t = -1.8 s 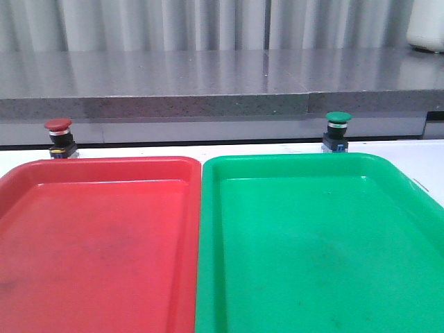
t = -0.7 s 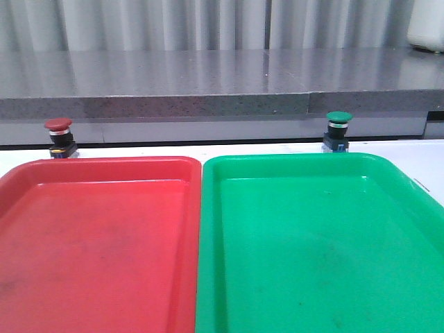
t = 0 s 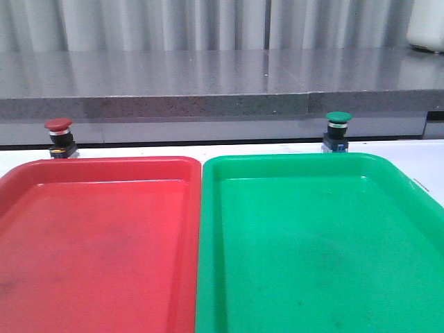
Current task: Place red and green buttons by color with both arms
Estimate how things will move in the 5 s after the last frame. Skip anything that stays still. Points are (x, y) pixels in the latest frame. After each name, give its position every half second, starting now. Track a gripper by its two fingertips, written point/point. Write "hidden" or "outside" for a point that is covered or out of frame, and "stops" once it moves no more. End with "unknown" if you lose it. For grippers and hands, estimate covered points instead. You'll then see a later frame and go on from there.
red push button: (62, 141) (62, 141) (61, 141) (61, 141) (60, 141) (53, 121) (35, 67) (43, 158) (57, 212) (58, 221) (58, 221)
robot's left gripper: outside outside outside outside/(30, 84) (45, 135)/(80, 135) (50, 124)/(72, 124) (27, 37)/(54, 39) (53, 151)/(81, 154) (69, 204)/(95, 209) (62, 203)/(100, 209) outside/(2, 47)

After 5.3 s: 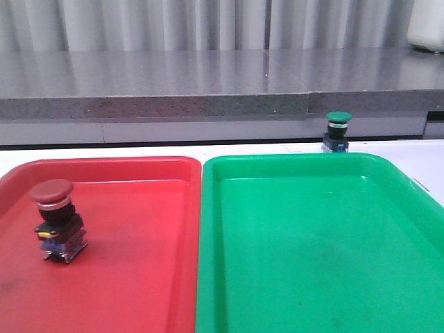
green push button: (336, 135) (336, 135) (336, 135) (337, 134) (337, 134) (340, 128) (352, 99) (363, 73) (354, 163) (344, 197) (342, 199)
robot's right gripper: outside outside outside (406, 50)/outside (336, 90)/(375, 89) (318, 135)/(341, 136) (327, 90)/(349, 91) (334, 63)/(360, 61) (322, 162)/(348, 155) (311, 196)/(336, 189) (307, 196)/(335, 188)

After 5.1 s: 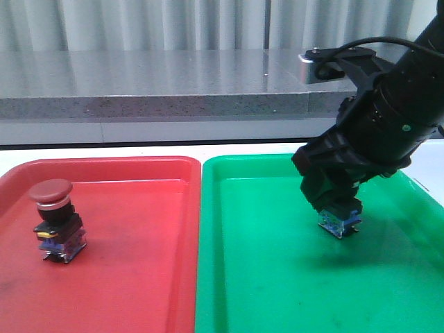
robot's right gripper: (305, 197)/(337, 187) (311, 162)/(352, 152) (384, 70)/(433, 62) outside outside outside outside outside outside outside outside

